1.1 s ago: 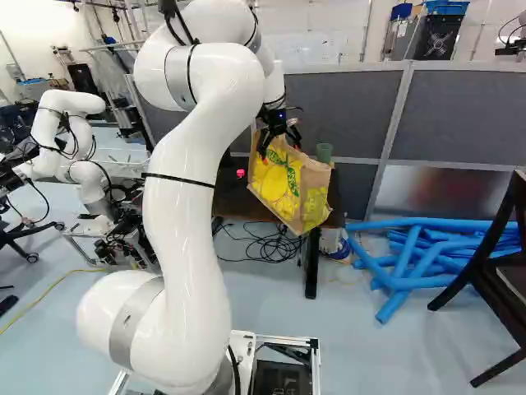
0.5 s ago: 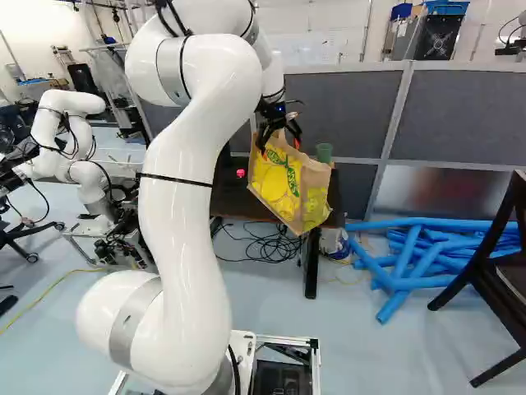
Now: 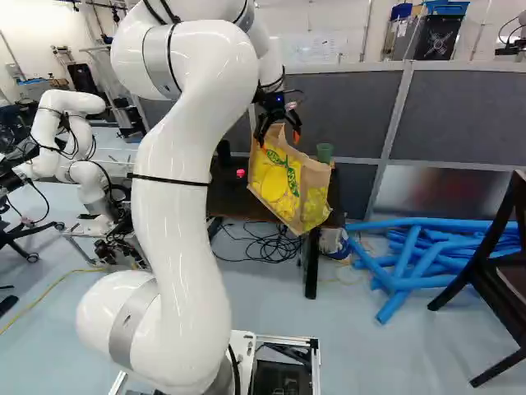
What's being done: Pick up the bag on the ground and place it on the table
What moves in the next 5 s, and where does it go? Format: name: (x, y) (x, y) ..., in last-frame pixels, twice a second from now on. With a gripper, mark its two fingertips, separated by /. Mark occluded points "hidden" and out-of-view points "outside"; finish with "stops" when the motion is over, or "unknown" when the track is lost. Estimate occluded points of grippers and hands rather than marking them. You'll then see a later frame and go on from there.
black gripper with orange fingertips: (262, 149)/(296, 144) (262, 145)/(296, 137) (260, 142)/(294, 133) (257, 139)/(292, 130) (254, 137)/(290, 127) (255, 137)/(290, 127) (255, 137)/(290, 127) (255, 137)/(290, 127) (254, 139)/(290, 127) (254, 143)/(290, 130) (253, 149)/(288, 134)

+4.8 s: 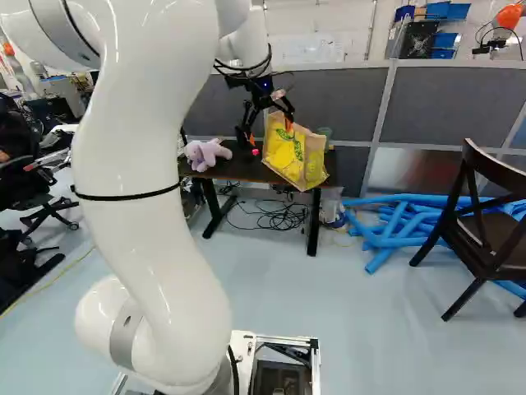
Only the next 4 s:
black gripper with orange fingertips: (253, 146)/(288, 132) (252, 154)/(286, 137) (249, 160)/(282, 144) (245, 166)/(278, 151) (245, 168)/(275, 158) (244, 170)/(271, 165) (244, 179)/(268, 176) (243, 188)/(267, 185) (242, 193)/(266, 189)

